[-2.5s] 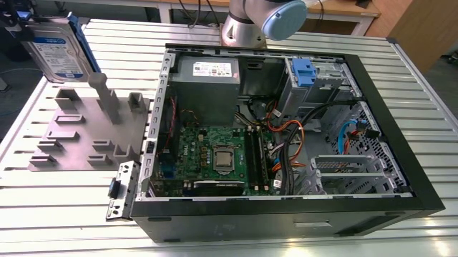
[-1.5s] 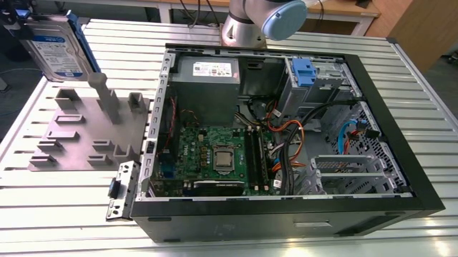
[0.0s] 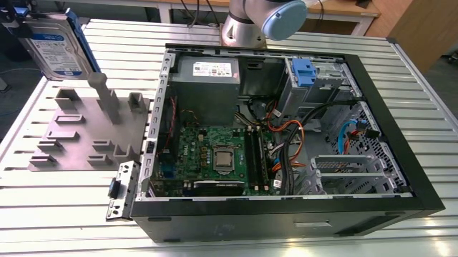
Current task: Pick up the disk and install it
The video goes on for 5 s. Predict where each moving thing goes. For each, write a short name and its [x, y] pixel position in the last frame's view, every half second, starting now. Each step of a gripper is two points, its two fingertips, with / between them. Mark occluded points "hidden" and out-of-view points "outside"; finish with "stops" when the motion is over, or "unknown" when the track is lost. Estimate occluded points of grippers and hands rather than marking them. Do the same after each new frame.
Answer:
hard disk in blue caddy: [57, 46] [56, 43] [55, 40] [54, 38] [53, 37] [52, 36] [52, 35] stops
gripper: [34, 28]/[27, 36] [32, 25]/[25, 34] [29, 21]/[22, 29] [28, 18]/[21, 27] [27, 17]/[20, 26] [26, 15]/[19, 24] [25, 15]/[18, 23] [25, 13]/[17, 22] stops

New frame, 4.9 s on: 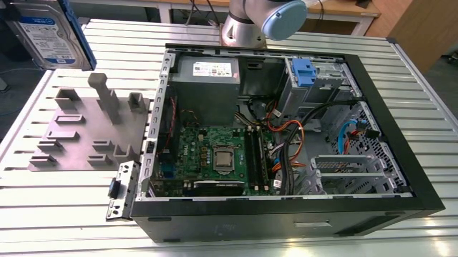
hard disk in blue caddy: [50, 32] [49, 32] [49, 31] [49, 30] [48, 30] [48, 29] [47, 28] [46, 26] [46, 25] stops
gripper: [23, 11]/[16, 20] [23, 11]/[16, 19] [23, 10]/[15, 19] [22, 9]/[15, 18] [22, 9]/[15, 18] [22, 8]/[14, 17] [21, 6]/[13, 15] [19, 4]/[12, 13] [19, 4]/[11, 13] [19, 4]/[11, 12] [17, 1]/[9, 9]

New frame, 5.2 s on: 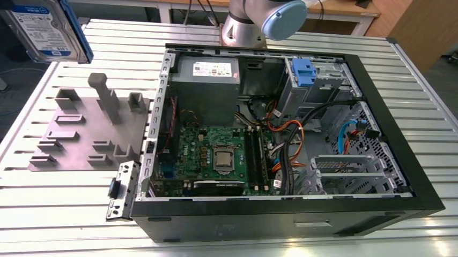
hard disk in blue caddy: [44, 22] [44, 21] [42, 18] [40, 14] [37, 11] [36, 9] [35, 7] stops
gripper: [17, 0]/[9, 9] outside/[8, 7] outside/[5, 3] outside outside outside outside outside stops

